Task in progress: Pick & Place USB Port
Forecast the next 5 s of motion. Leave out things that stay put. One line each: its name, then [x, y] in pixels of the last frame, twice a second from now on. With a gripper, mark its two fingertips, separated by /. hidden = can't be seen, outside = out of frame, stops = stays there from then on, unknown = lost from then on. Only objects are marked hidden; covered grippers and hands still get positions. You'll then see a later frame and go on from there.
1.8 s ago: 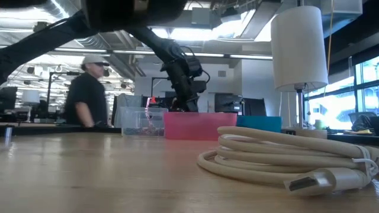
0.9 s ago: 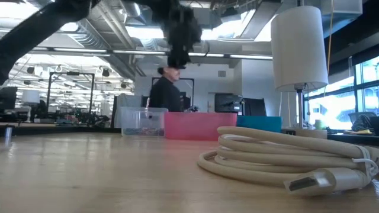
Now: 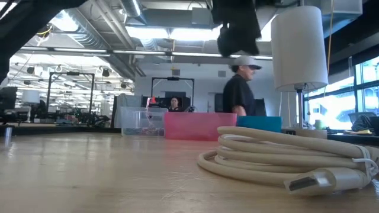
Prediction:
coiled white cable with tie: [290, 160] [290, 160] [290, 160] [290, 160] [278, 138] [237, 65] [210, 66] [205, 103] [207, 115] stops
robot's left gripper: [252, 48]/[252, 33] [259, 94]/[266, 84] [264, 115]/[273, 112] [259, 156]/[266, 158] [261, 101]/[262, 101] [234, 18]/[234, 17] [205, 66]/[205, 65] [199, 110]/[200, 110] [201, 124]/[201, 124] [198, 110]/[202, 110] [206, 53]/[209, 46]

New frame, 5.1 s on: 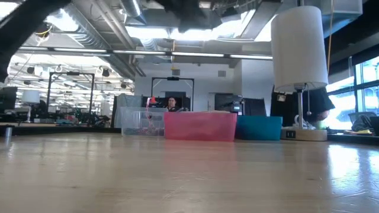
coiled white cable: hidden hidden hidden hidden hidden hidden hidden hidden [377, 138] [251, 31] [200, 19]
robot's left gripper: [206, 31]/[207, 23] outside outside [113, 4]/outside [107, 32]/[108, 29] stops
robot's right gripper: outside outside outside outside/[320, 13] [363, 25]/[362, 46] outside outside outside outside [266, 34]/[267, 38] [208, 28]/[209, 29]

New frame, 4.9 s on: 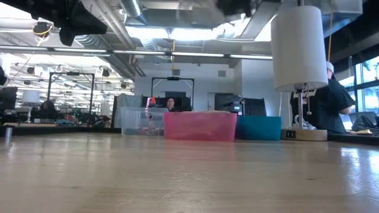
coiled white cable: [201, 6] [193, 73] [198, 100] [199, 109] stops
robot's right gripper: [214, 8]/[215, 9] [194, 72]/[195, 73] [202, 100]/[203, 101] [205, 119]/[206, 119] [202, 114]/[209, 118] [199, 79]/[206, 83] [201, 61]/[208, 66] [227, 32]/[235, 36] [261, 41]/[265, 44] [247, 38]/[247, 38] [278, 62]/[278, 62]

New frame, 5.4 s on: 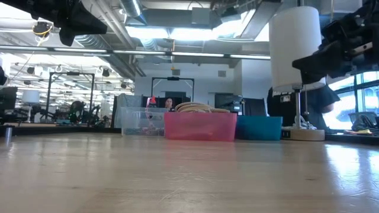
robot's left gripper: [107, 33]/[108, 30] [107, 33]/[108, 30] [107, 33]/[108, 30] [107, 33]/[108, 30] [104, 35]/[104, 33] [97, 15]/[95, 12] [98, 17]/[96, 14] [99, 23]/[97, 20] [97, 13]/[93, 9] [104, 40]/[101, 38] [104, 40]/[101, 38]
robot's right gripper: [291, 63]/[291, 64] [303, 51]/[303, 51] [306, 46]/[306, 46] stops

